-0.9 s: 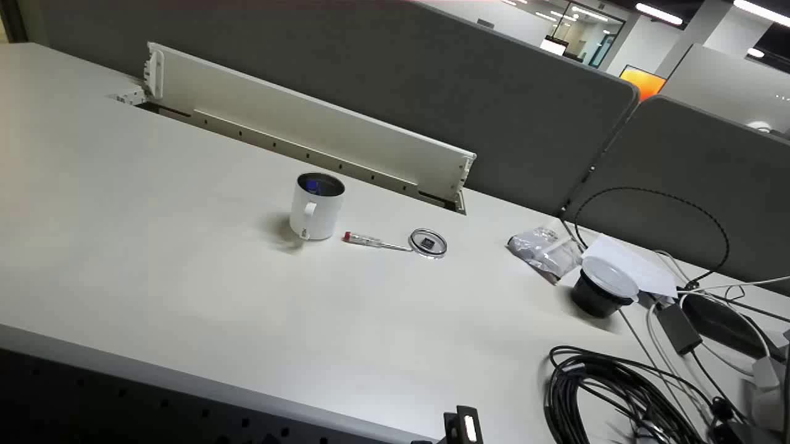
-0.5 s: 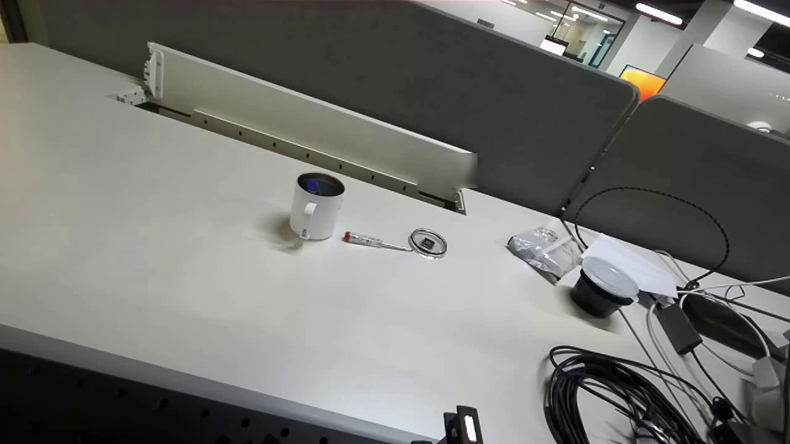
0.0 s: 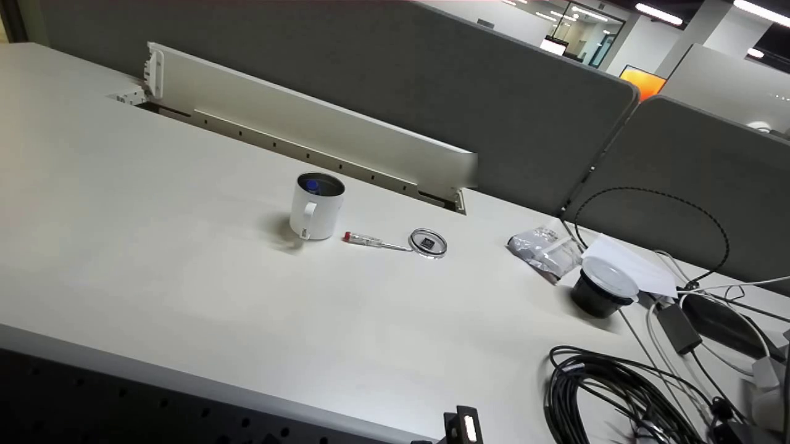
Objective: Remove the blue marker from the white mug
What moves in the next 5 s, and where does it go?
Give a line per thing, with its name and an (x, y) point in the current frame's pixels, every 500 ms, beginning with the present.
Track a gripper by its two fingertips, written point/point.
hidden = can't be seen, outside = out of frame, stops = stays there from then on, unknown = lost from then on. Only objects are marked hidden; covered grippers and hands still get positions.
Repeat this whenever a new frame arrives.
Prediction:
blue marker: (314, 205) (314, 205) (314, 205) (314, 205) (314, 205) (314, 205) (313, 201) (314, 169) (292, 114) (238, 114) (210, 145)
black robot gripper: outside (367, 36)/(462, 48) (310, 55)/(396, 76) (279, 70)/(357, 94) (284, 133)/(351, 149) (293, 181)/(338, 189) (303, 187)/(324, 190) (308, 151)/(324, 155) (287, 94)/(305, 100) (233, 97)/(252, 102) (203, 134)/(222, 135)

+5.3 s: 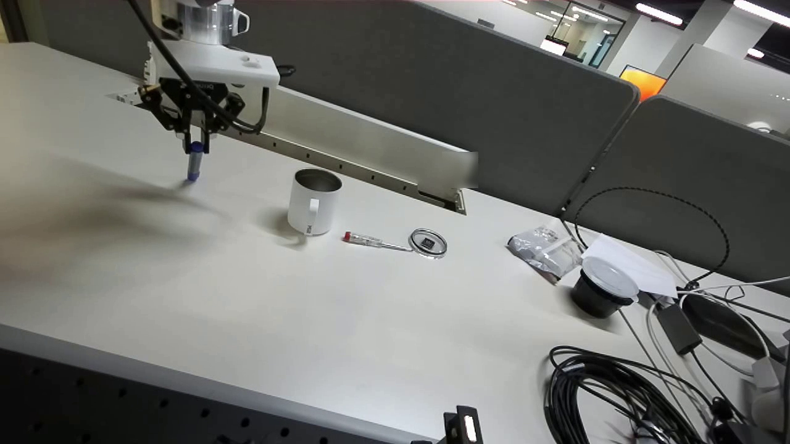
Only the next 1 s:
blue marker: (195, 162) (202, 171) (208, 180)
black robot gripper: (188, 153)/(206, 153) (196, 163)/(218, 164) (204, 173)/(231, 175)

